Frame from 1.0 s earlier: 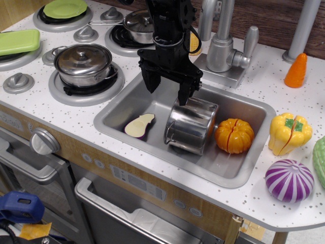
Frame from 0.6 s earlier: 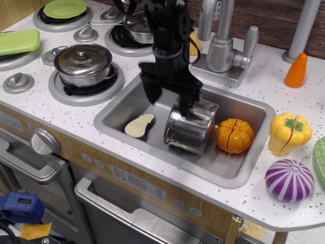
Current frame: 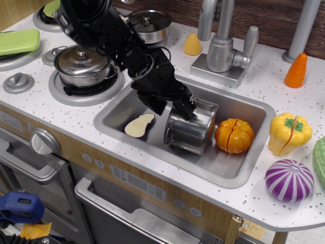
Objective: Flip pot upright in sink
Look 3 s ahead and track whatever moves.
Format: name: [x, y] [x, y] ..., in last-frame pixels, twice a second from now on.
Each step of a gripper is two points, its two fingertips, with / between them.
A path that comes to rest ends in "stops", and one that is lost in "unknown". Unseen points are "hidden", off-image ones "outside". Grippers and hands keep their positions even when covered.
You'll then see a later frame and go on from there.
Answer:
steel pot: [191, 125] [191, 125] [191, 125] [192, 128] [192, 129] [193, 127] [178, 127]
black robot gripper: [160, 114]/[188, 120] [159, 106]/[182, 104] [170, 115]/[190, 107] [182, 119]/[197, 111] [192, 122]/[199, 115] [195, 122]/[199, 119] [190, 123]/[196, 121]

